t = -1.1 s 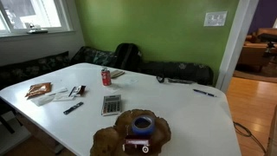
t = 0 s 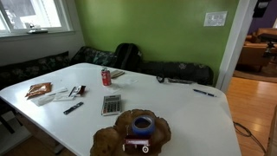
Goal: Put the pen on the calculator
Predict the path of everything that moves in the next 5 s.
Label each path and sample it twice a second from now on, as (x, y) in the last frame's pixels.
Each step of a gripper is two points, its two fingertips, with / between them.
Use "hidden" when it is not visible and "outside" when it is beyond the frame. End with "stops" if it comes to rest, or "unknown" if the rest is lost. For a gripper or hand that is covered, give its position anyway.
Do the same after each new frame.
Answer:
dark blue pen: (205, 93) (205, 93) (205, 93) (205, 93) (205, 93) (205, 93) (205, 93) (205, 93) (203, 92) (195, 87) (185, 82)
gripper: (256, 11)/(255, 17) (245, 50)/(248, 56) (243, 51)/(245, 57) (223, 56)/(216, 62) (216, 80)/(209, 85) (214, 83)/(206, 87) (210, 86)/(202, 90) (207, 89)/(201, 93) (204, 92)/(202, 93) (198, 87)/(197, 87) (191, 83)/(191, 84)

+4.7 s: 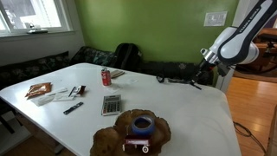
dark blue pen: (193, 85) (181, 81) (166, 76) (142, 68) (136, 73) (127, 79) (117, 84) (113, 89) (115, 93) (115, 97) (112, 98)
gripper: (192, 84)/(192, 85) (191, 84)/(191, 84) (165, 75)/(165, 76) (143, 65)/(143, 66) (135, 74)/(135, 75) (121, 82)/(122, 83) (108, 85)/(108, 86) (113, 89)/(113, 91) (118, 93)/(117, 94) (114, 96)/(113, 97) (111, 97)/(110, 98)

